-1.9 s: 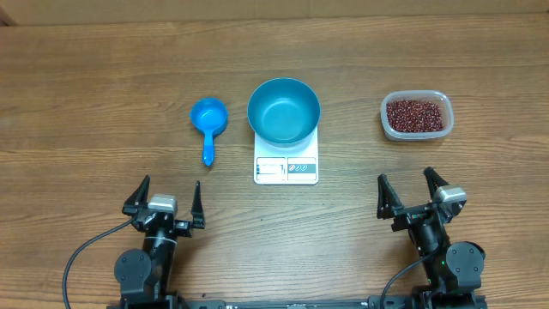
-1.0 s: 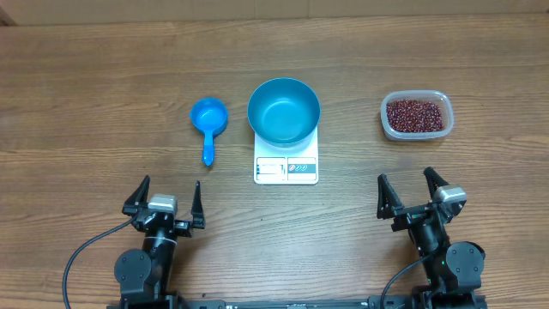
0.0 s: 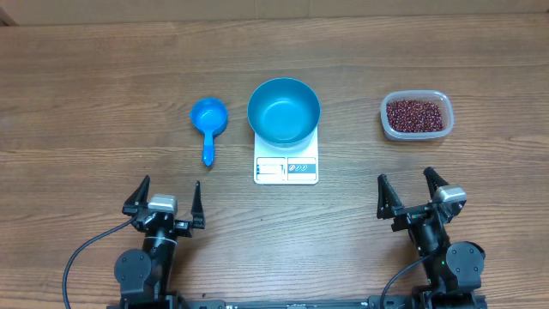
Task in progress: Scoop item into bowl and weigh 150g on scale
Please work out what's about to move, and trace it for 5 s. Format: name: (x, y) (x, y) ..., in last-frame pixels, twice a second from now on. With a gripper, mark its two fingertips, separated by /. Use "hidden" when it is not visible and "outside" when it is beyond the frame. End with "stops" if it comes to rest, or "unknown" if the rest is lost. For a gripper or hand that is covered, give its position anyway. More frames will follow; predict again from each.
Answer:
robot's left gripper: (150, 178)/(197, 183) (150, 178)/(197, 183) (148, 178)/(195, 183) (151, 177)/(198, 183) (140, 162)/(191, 171) (144, 114)/(190, 125) (165, 127)/(202, 131) (170, 122)/(205, 125) (167, 114)/(203, 117) (169, 107)/(206, 111) (170, 110)/(207, 113)

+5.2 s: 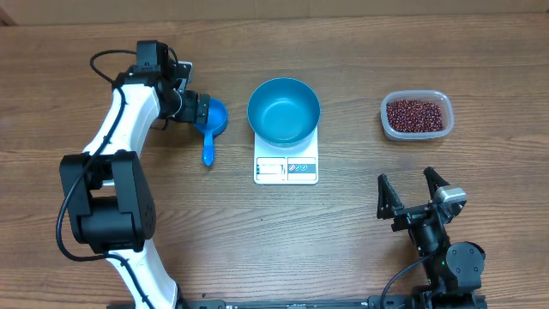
blue measuring scoop: (208, 125) (209, 125) (209, 126) (209, 125) (209, 125) (209, 125) (208, 127) (205, 129) (194, 92) (201, 82) (227, 93)
robot's left gripper: (171, 111)/(207, 114) (171, 110)/(207, 113) (175, 123)/(210, 125) (175, 122)/(210, 124) (175, 121)/(210, 123) (178, 121)/(207, 123) (187, 122)/(198, 122) (193, 121)/(193, 121) (180, 84)/(180, 84) (176, 85)/(176, 85) (205, 105)/(206, 105)

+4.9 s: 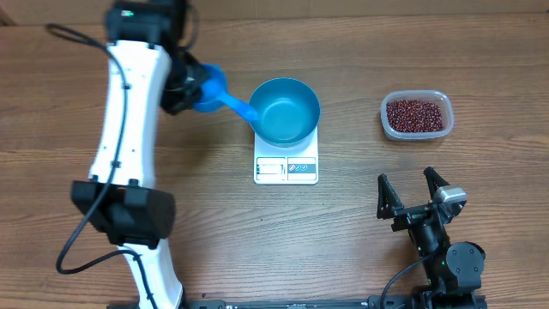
blue measuring scoop: (215, 93) (276, 96) (292, 93) (297, 88) (301, 84) (302, 85) (304, 87) (310, 90) (319, 94) (327, 99) (334, 104)
robot's left gripper: (192, 105)/(192, 105) (251, 100)/(251, 100) (264, 98)/(264, 98) (273, 81)/(273, 81) (272, 90)/(272, 90) (271, 91)/(272, 91) (273, 94)/(273, 94) (278, 96)/(278, 96) (288, 105)/(288, 104) (305, 118)/(305, 117) (313, 123)/(313, 123)
robot's right gripper: (383, 177)/(426, 169) (383, 177)/(426, 169) (383, 176)/(426, 169) (375, 183)/(419, 161) (391, 181)/(429, 159) (421, 157)/(448, 162) (364, 115)/(385, 111) (342, 100)/(350, 116) (342, 99)/(349, 116) (344, 103)/(348, 112) (346, 104)/(348, 109)

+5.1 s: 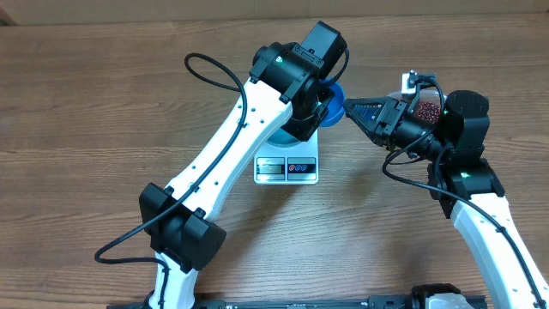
blue measuring scoop: (335, 105) (336, 108) (335, 111) (337, 113) (337, 114) stops
robot's left gripper: (313, 123)/(313, 123) (313, 126)/(314, 126) (312, 129)/(312, 129) (315, 132)/(315, 132) (315, 132)/(316, 132) (305, 153)/(325, 111) (272, 136)/(301, 97) (239, 97)/(289, 85) (237, 93)/(288, 87) (237, 91)/(288, 85) (256, 100)/(256, 100)

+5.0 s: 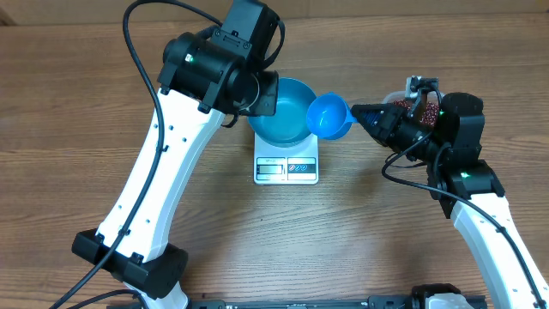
blue measuring scoop: (340, 117) (350, 118) (400, 112) (404, 117) (404, 117) (405, 118) (406, 119) stops
robot's left gripper: (255, 102)/(256, 102) (262, 112)/(263, 112) (285, 125)/(286, 125) (281, 165)/(281, 165) (299, 167)/(299, 167) (294, 167)/(294, 168) stops
robot's right gripper: (354, 110)/(354, 110) (367, 111)/(367, 111) (417, 111)/(417, 111) (419, 113)/(419, 113) (419, 114)/(419, 114) stops

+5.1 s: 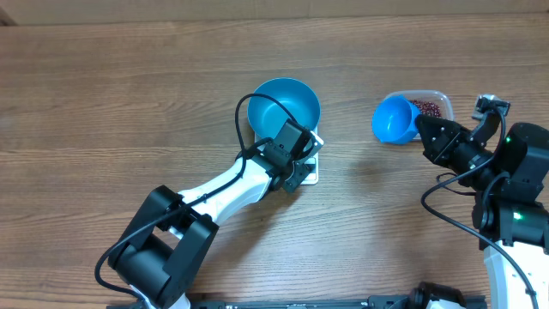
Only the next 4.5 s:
robot's left gripper: (292, 165)/(292, 165) (292, 165)/(292, 165) (292, 166)/(292, 166) (292, 165)/(292, 166) (292, 166)/(292, 166) (290, 171)/(290, 171) (290, 177)/(291, 177) (267, 146)/(302, 177) (236, 145)/(279, 170) (235, 149)/(276, 178)

